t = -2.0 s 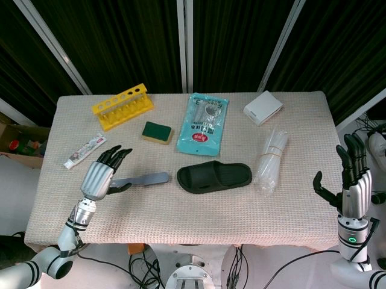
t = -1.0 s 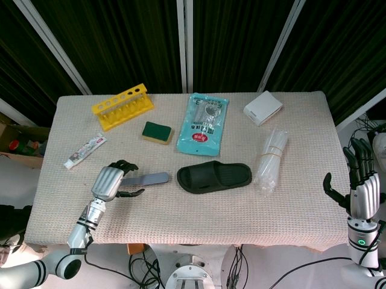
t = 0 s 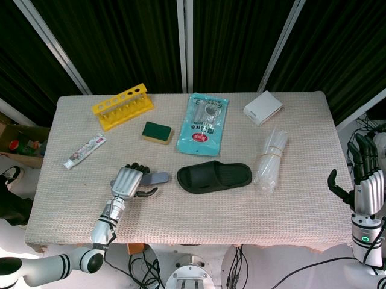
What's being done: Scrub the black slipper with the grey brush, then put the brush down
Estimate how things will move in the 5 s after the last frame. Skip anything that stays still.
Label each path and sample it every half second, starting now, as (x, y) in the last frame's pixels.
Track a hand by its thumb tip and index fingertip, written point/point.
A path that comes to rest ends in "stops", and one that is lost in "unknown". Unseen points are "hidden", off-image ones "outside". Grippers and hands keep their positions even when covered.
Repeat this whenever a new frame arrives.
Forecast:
grey brush: (142, 180) (142, 180) (142, 180) (141, 180) (141, 179) (141, 176) (141, 174) (142, 172) (143, 170) (136, 164) (137, 161)
left robot hand: (157, 188)/(148, 172) (156, 188)/(150, 172) (154, 185)/(150, 172) (153, 185)/(150, 173) (153, 184)/(150, 172) (153, 183)/(151, 171) (153, 180)/(151, 169) (155, 177)/(153, 166) (155, 176)/(154, 164) (148, 169)/(146, 158) (149, 165)/(147, 154)
right robot hand: (335, 170)/(349, 143) (335, 170)/(350, 143) (336, 170)/(349, 143) (333, 170)/(345, 142) (332, 170)/(344, 142) (331, 170)/(342, 143) (330, 170)/(341, 143) (330, 170)/(339, 143) (304, 175)/(300, 149) (266, 179)/(254, 156) (248, 183)/(234, 175)

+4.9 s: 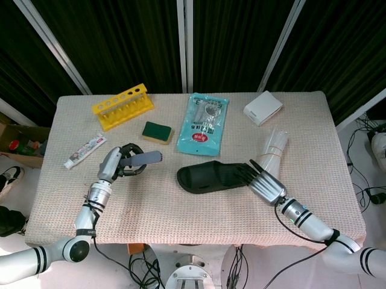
grey brush: (133, 161) (153, 161) (171, 164) (179, 167) (186, 167) (190, 165) (172, 165) (173, 168) (187, 169) (191, 168) (163, 163)
left robot hand: (145, 165)/(143, 154) (165, 166)/(163, 155) (182, 171)/(182, 159) (190, 174)/(190, 162) (197, 174)/(197, 162) (201, 172)/(201, 160) (184, 171)/(183, 160) (184, 174)/(183, 163) (197, 176)/(197, 164) (202, 175)/(203, 163) (174, 169)/(174, 157)

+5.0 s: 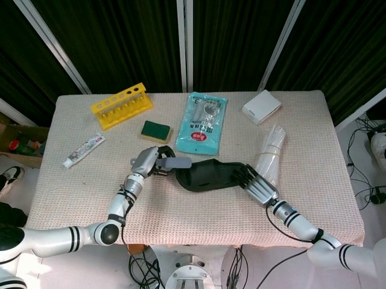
grey brush: (163, 163) (167, 169) (183, 174) (179, 171) (163, 165) (162, 166) (172, 175) (179, 182) (135, 174) (115, 180) (114, 185)
left robot hand: (174, 169)/(174, 157) (179, 175)/(179, 163) (194, 182)/(194, 169) (189, 178)/(190, 166) (175, 172)/(174, 159) (175, 172)/(173, 160) (183, 182)/(183, 169) (191, 190)/(187, 172) (149, 179)/(146, 166) (128, 185)/(127, 173) (127, 190)/(126, 178)
right robot hand: (244, 184)/(232, 176) (244, 184)/(232, 176) (244, 184)/(232, 176) (244, 184)/(232, 176) (244, 184)/(232, 176) (244, 184)/(232, 176) (244, 184)/(232, 176) (244, 184)/(232, 176) (245, 185)/(231, 176) (259, 181)/(244, 161) (267, 178)/(251, 156)

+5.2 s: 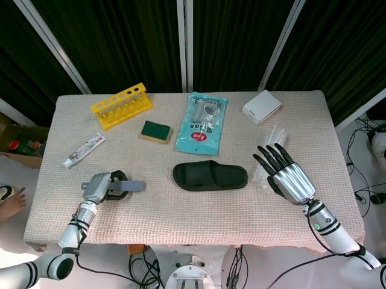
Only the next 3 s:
left robot hand: (127, 192)/(127, 180) (125, 193)/(125, 182) (123, 191)/(125, 180) (120, 186)/(128, 173) (121, 188)/(130, 174) (124, 191)/(132, 173) (125, 191)/(134, 173)
human hand: (14, 191)/(25, 188) (39, 154)/(45, 157) (25, 177)/(31, 182) outside (35, 169)/(41, 169) (37, 161)/(43, 162) outside

